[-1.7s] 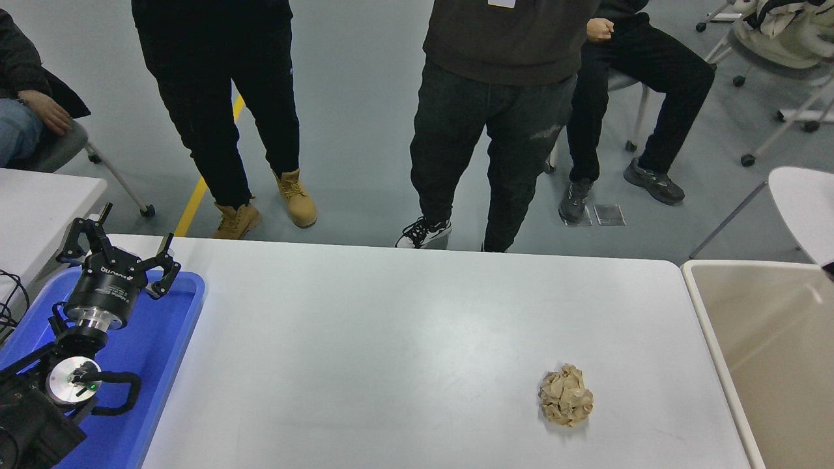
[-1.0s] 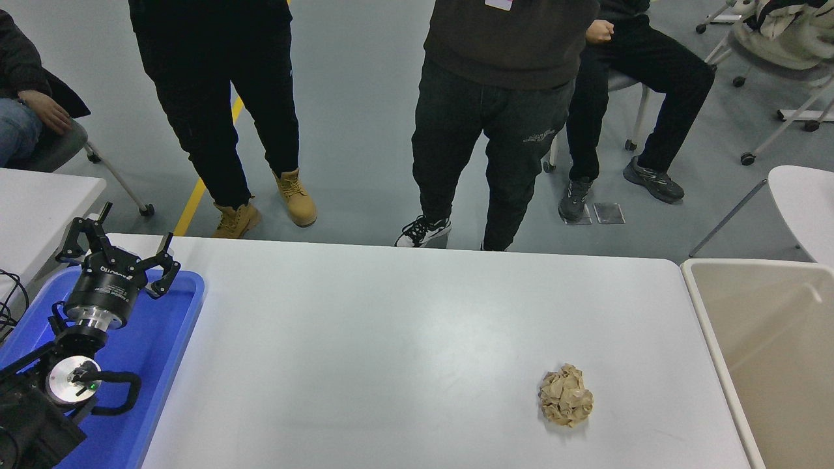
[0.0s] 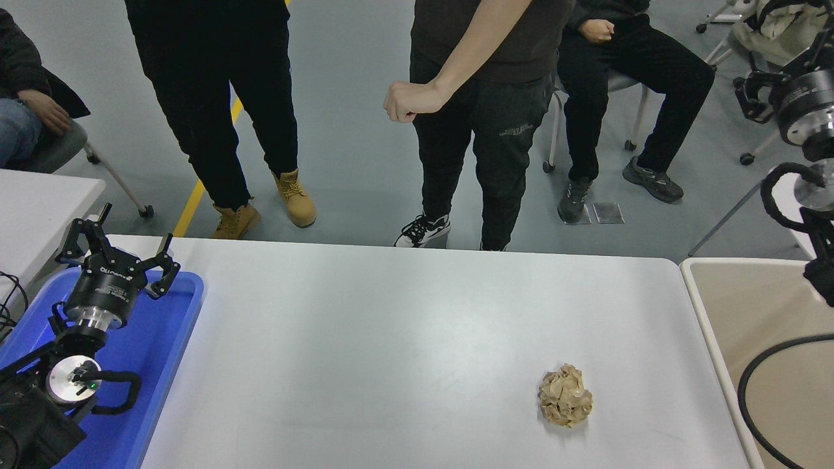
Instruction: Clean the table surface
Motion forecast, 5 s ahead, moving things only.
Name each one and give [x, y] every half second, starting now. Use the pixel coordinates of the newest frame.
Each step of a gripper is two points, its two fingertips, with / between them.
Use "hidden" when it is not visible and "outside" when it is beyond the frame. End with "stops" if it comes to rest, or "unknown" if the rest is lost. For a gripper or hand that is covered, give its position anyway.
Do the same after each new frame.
robot's right gripper: outside/[765, 43] [800, 58]/[734, 100] [734, 130]/[690, 172] [733, 135]/[689, 177] [757, 121]/[707, 161] [766, 115]/[714, 155] [762, 123]/[712, 163] [723, 123]/[688, 168] [641, 142]/[659, 179] [587, 218]/[627, 221] [547, 295]/[583, 270]

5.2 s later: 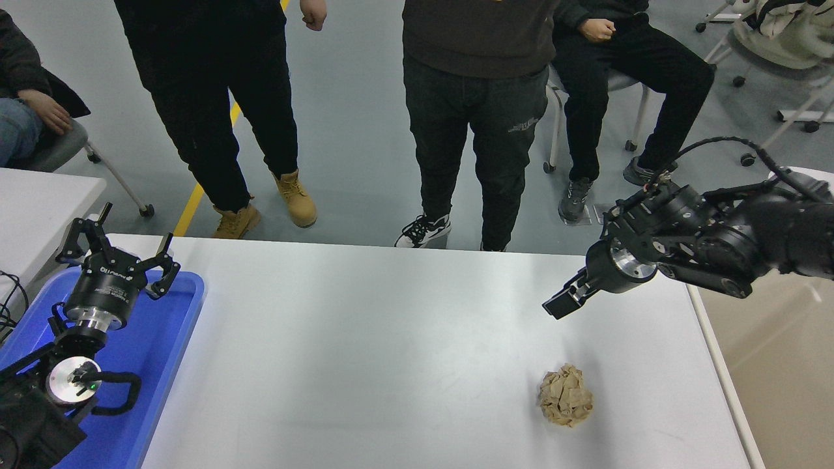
crumpled brown paper ball: [566, 396] [566, 396] [566, 396] [563, 395] [560, 391] [560, 380] [560, 359] [555, 321] [545, 268] [564, 195] [666, 130]
robot's right gripper: [545, 314]/[577, 283] [546, 367]/[571, 329] [557, 406]/[582, 368] [561, 413]/[587, 377] [558, 420]/[584, 385] [560, 401]/[560, 401] [563, 389]/[563, 389] [554, 351]/[554, 351] [533, 296]/[533, 296] [527, 211]/[527, 211] [640, 126]/[640, 126]

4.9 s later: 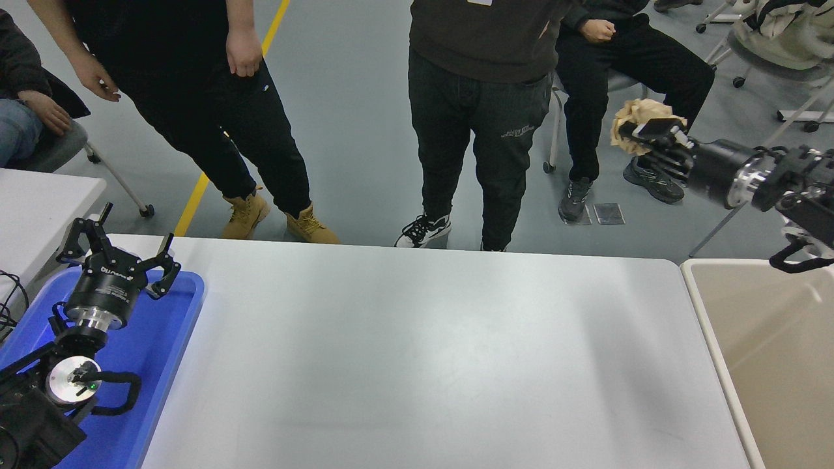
crumpled brown paper ball: [644, 128] [752, 139] [806, 158] [828, 167] [833, 173] hidden hidden [830, 365] [778, 384] [773, 386] hidden
robot's right gripper: [616, 132]/[616, 132] [732, 135]/[732, 135] [795, 149]/[795, 149] [832, 159]/[832, 159] outside outside outside outside [776, 377]/[776, 377] [785, 357]/[767, 401] [795, 346]/[781, 395]

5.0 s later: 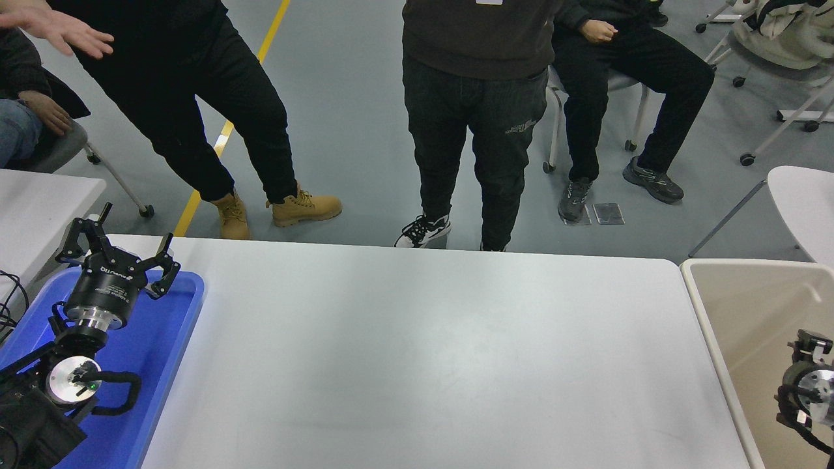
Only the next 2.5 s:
robot's right gripper: [794, 347]/[780, 395] outside/[825, 326] outside/[814, 219] [819, 85]/[771, 137] [775, 70]/[726, 121] [729, 127]/[681, 169]

